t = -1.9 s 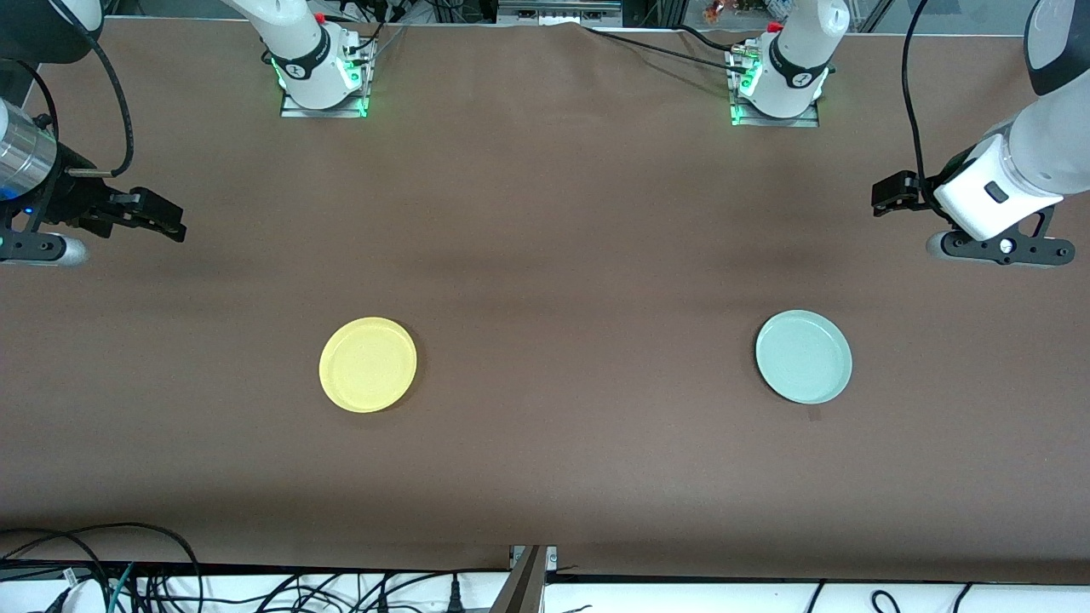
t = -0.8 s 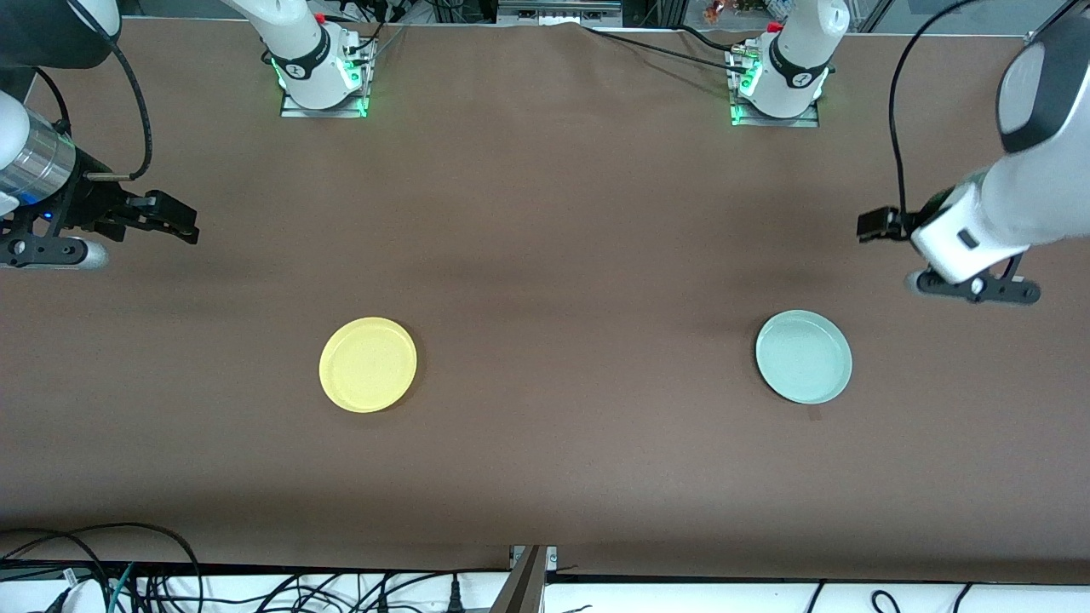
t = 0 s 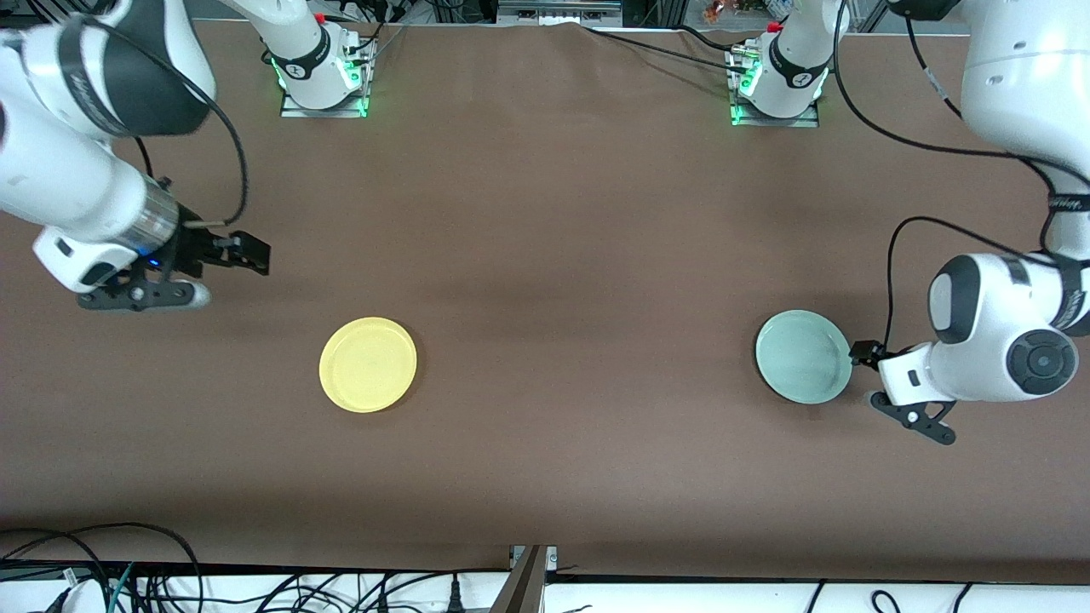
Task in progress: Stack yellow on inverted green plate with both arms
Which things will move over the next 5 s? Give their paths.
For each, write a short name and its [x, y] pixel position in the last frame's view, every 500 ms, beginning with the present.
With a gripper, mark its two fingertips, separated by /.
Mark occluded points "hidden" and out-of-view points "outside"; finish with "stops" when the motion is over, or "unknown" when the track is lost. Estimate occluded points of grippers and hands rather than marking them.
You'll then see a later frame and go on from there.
yellow plate: [368, 364] [368, 364] [368, 364] [368, 364] [368, 364] [362, 366] [355, 368] [346, 366] [333, 359] [324, 352] [326, 352]
pale green plate: [804, 356] [804, 356] [805, 357] [809, 358] [801, 354] [758, 343] [726, 330] [689, 322] [645, 323] [610, 324] [603, 325]
robot's left gripper: [856, 361]/[903, 386] [831, 371]/[870, 397] [838, 379]/[848, 386] [849, 387]/[851, 389] [843, 383]/[845, 384] [783, 362]/[785, 363] [724, 331]/[725, 331] [699, 317]/[701, 318] [618, 305]/[648, 313] [577, 333]/[624, 338] [561, 355]/[605, 358]
robot's right gripper: [201, 273]/[263, 270] [242, 312]/[299, 308] [239, 329]/[294, 323] [281, 364]/[329, 359] [306, 371]/[338, 369] [316, 371]/[317, 370] [300, 376]/[301, 375] [294, 375]/[295, 375] [268, 362]/[269, 362] stops

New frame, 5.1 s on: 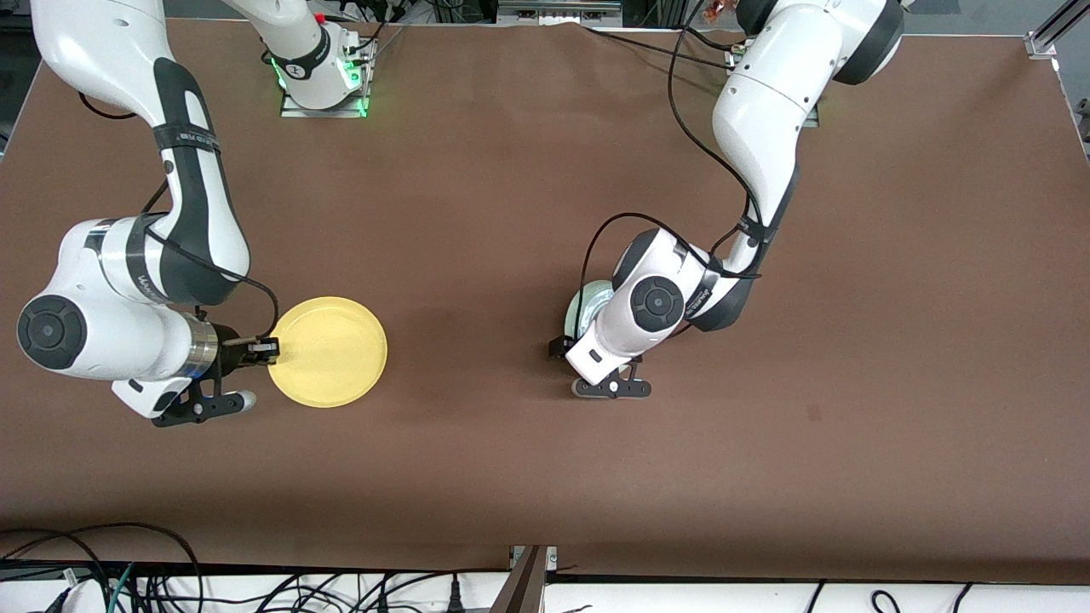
yellow plate: [327, 352] [327, 352] [327, 352] [350, 356] [379, 359] [459, 360] [554, 344] [597, 321] stops
robot's left gripper: [561, 356]/[605, 358] [555, 362]/[597, 358] [556, 354]/[598, 355] [583, 345]/[629, 347] [712, 334]/[770, 334] [843, 262]/[912, 266] [936, 231]/[1006, 229] [916, 217]/[987, 215] stops
robot's right gripper: [270, 360]/[271, 360] [270, 360]/[271, 360] [269, 360]/[271, 360] [269, 360]/[270, 360] [289, 360]/[290, 360] [408, 362]/[409, 363] [523, 326]/[524, 326] [553, 308]/[554, 308] [547, 314]/[557, 316] [483, 327]/[526, 339] [322, 298]/[377, 313]

